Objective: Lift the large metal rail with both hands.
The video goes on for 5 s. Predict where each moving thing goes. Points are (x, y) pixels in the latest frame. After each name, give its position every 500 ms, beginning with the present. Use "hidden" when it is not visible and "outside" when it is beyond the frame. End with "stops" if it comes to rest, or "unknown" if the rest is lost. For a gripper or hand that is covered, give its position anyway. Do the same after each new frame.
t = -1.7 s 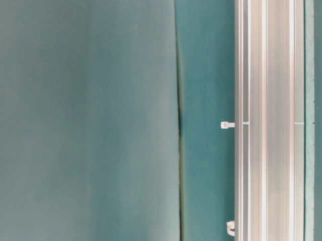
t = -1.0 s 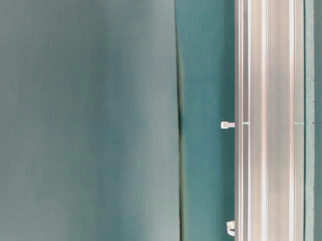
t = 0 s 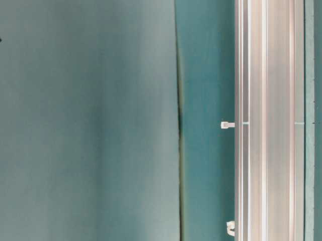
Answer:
large metal rail: (269, 123) (269, 123) (269, 123) (269, 123) (269, 123) (269, 123) (269, 123) (269, 123) (257, 122) (224, 120) (132, 115)

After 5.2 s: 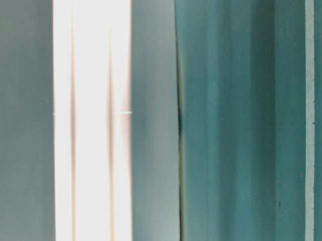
large metal rail: (93, 113) (3, 108) hidden hidden hidden hidden hidden (76, 126) (168, 127) (219, 126) (242, 128)

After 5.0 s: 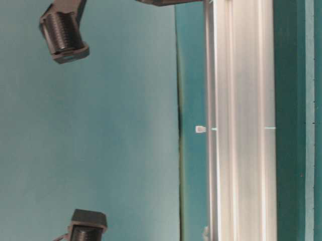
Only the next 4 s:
large metal rail: (241, 128) (267, 122) stops

